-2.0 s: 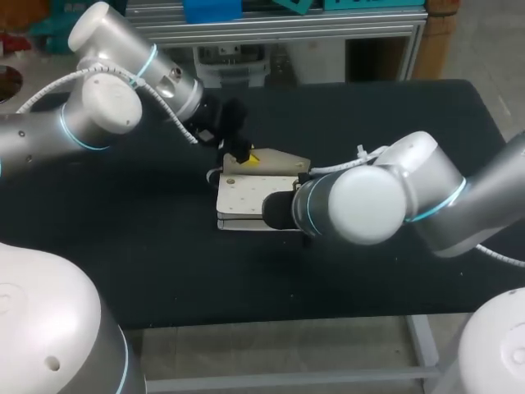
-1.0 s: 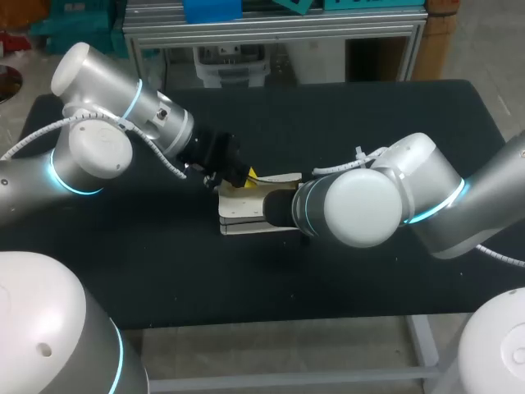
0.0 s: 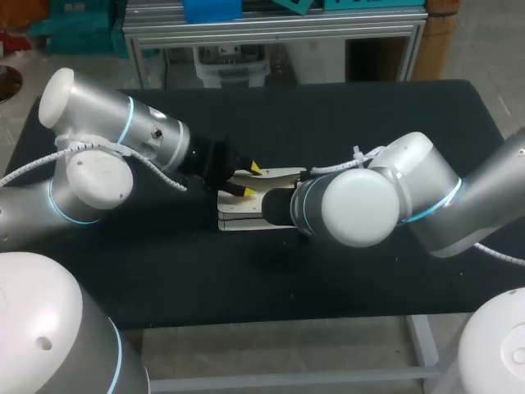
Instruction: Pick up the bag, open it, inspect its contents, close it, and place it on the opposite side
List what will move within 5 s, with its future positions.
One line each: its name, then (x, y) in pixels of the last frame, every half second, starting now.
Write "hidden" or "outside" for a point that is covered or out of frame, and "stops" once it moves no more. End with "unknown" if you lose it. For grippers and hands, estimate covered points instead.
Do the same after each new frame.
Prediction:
robot's left gripper: (254, 181) (253, 197) (249, 186) (245, 179) (243, 179) (229, 175) (220, 174) (217, 164) (208, 161) (209, 157) (213, 162)
robot's right gripper: (294, 205) (294, 205) (294, 205) (294, 205) (291, 203) (302, 185) (314, 171) (322, 161) (327, 155) (337, 152) (330, 157)

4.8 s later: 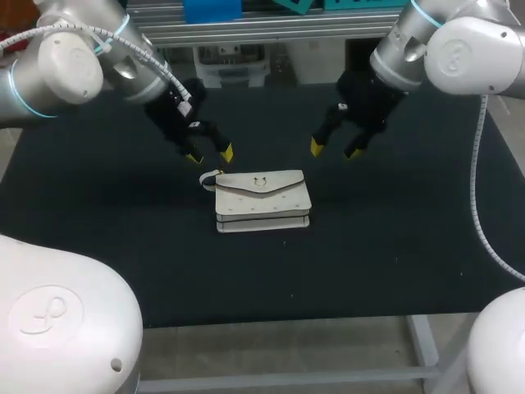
robot's left gripper: (212, 154) (207, 166) (205, 171) (214, 178) (220, 183) (222, 184) (224, 185) (227, 189) (229, 192) (232, 189) (231, 188)
robot's right gripper: (335, 151) (326, 165) (322, 168) (318, 175) (308, 175) (301, 178) (301, 179) stops

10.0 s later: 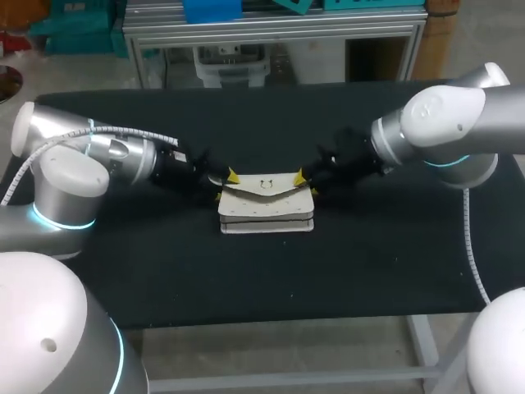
white flap handbag: (266, 204) (267, 204) (269, 204) (269, 201) (270, 198) (268, 200) (267, 202) (268, 202) (268, 199) (262, 192) (242, 178)
robot's left gripper: (230, 185) (233, 183) (229, 185) (228, 190) (231, 190) (226, 191) (223, 187) (227, 195) (227, 194) (226, 190) (204, 173)
robot's right gripper: (304, 187) (305, 183) (306, 181) (306, 183) (307, 184) (308, 183) (316, 182) (337, 175) (349, 174) (352, 171) (384, 147)

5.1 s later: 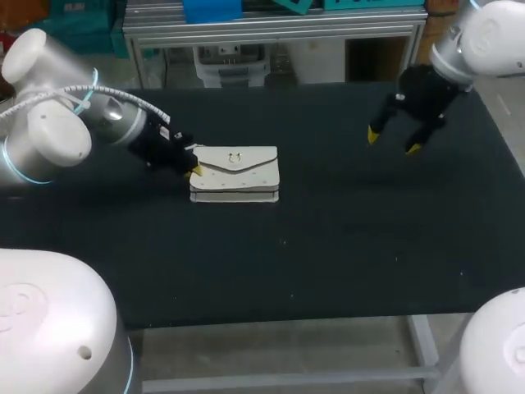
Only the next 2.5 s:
white flap handbag: (235, 174) (191, 158) (161, 146) (138, 137) (115, 128) (102, 122)
robot's left gripper: (195, 170) (152, 155) (122, 144) (106, 135) (68, 125) (63, 119)
robot's right gripper: (392, 143) (419, 131) (427, 127) (442, 119) (453, 108) (451, 103)

